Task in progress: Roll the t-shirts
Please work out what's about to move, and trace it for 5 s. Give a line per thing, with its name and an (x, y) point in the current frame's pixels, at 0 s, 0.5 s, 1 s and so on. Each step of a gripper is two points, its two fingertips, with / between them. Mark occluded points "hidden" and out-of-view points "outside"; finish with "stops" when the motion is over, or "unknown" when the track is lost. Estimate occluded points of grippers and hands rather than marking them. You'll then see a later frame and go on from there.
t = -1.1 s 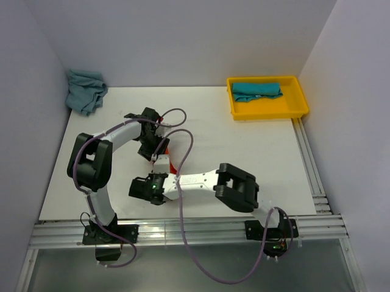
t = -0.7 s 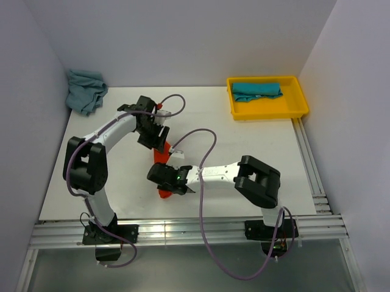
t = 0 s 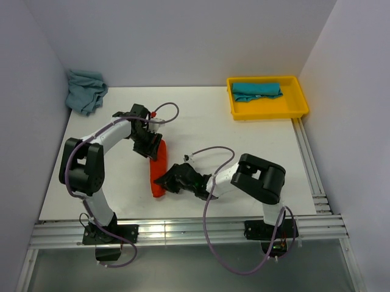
rolled red t-shirt: (158, 169) (158, 169) (158, 169) (158, 169) (157, 167) (157, 166) (157, 165) (168, 164) (191, 140) (240, 109) (249, 97)
robot's left gripper: (148, 157)/(156, 160) (151, 161)/(158, 163) (151, 161)/(158, 163) (152, 161)/(159, 163) (153, 161)/(160, 163) (152, 160)/(161, 163) (145, 136)/(155, 138) (132, 140)/(142, 142) (133, 146)/(142, 148) stops
robot's right gripper: (155, 182)/(157, 184) (152, 180)/(158, 185) (156, 175)/(169, 182) (154, 167)/(168, 173) (148, 169)/(160, 174) (156, 172)/(156, 172) (155, 171)/(157, 172) (165, 169)/(168, 171) (186, 144)/(189, 146) (236, 109)/(238, 112) (249, 94)/(249, 97)

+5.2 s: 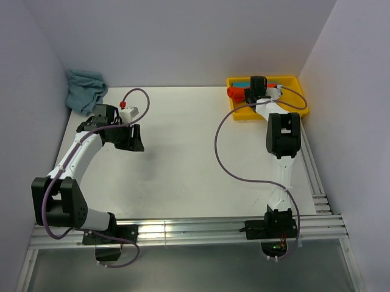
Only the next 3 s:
rolled red t-shirt: (252, 92) (258, 96) stops
robot's right gripper: (247, 92)/(248, 94) (252, 97)/(252, 100) (251, 94)/(252, 102) (249, 95)/(251, 107) (248, 92)/(249, 106) (247, 92)/(249, 107) (244, 96)/(249, 113)

